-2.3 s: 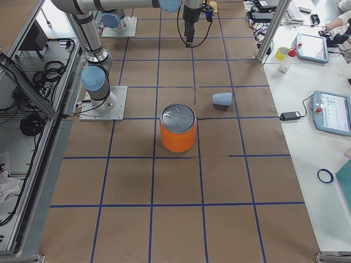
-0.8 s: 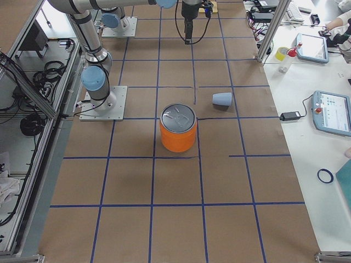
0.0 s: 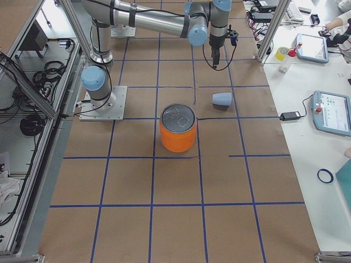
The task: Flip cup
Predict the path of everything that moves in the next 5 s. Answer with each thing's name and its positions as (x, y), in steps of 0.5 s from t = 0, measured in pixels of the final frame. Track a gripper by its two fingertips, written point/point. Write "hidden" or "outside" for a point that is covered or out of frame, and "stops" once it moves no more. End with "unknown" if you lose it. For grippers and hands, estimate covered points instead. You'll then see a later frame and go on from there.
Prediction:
light blue cup: (222, 99) (222, 99) (222, 99) (222, 100) (222, 99) (221, 87) (220, 76) (218, 65) (215, 55) (211, 49) (208, 48)
robot's right gripper: (213, 57)/(214, 68) (219, 78)/(219, 89) (222, 90)/(222, 101) (220, 96)/(220, 107) (223, 97)/(223, 108) (227, 96)/(228, 105) (222, 76)/(228, 82) (216, 60)/(226, 63) (211, 51)/(221, 51) (205, 46)/(215, 45) (200, 46)/(210, 45)

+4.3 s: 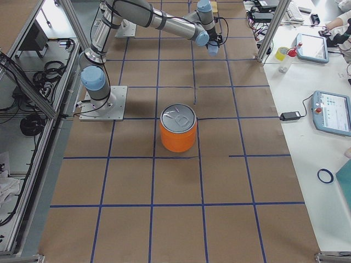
light blue cup: (213, 49) (209, 48) (206, 48) (203, 48) (203, 47) (203, 47) (204, 46) (204, 45) (205, 47) (207, 43) (208, 41)
robot's left gripper: outside outside outside outside outside outside (203, 14)/(202, 18) (201, 34)/(202, 34) (202, 41)/(203, 40) (203, 42)/(203, 41) (210, 33)/(211, 33)
robot's right gripper: (208, 48)/(218, 47) (202, 46)/(212, 45) (199, 47)/(209, 45) (199, 47)/(209, 45) (200, 44)/(212, 43) (209, 43)/(219, 46) (214, 55)/(219, 64) (204, 49)/(207, 59) (199, 46)/(200, 56) (207, 51)/(209, 61) (203, 47)/(205, 57)

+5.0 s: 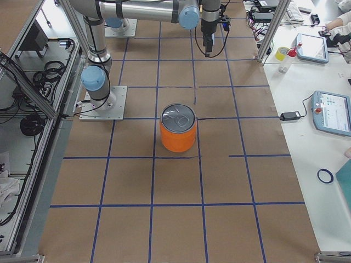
robot's left gripper: (210, 34)/(210, 34) (214, 25)/(214, 25) (211, 19)/(211, 19) (209, 20)/(209, 21) (212, 12)/(209, 18) (210, 0)/(207, 8) outside outside outside outside outside
robot's right gripper: (204, 47)/(206, 57) (195, 43)/(196, 53) (190, 39)/(191, 49) (189, 37)/(190, 49) (189, 38)/(190, 50) (189, 39)/(190, 50) (188, 38)/(189, 50) (188, 39)/(188, 51) (187, 41)/(188, 52) stops

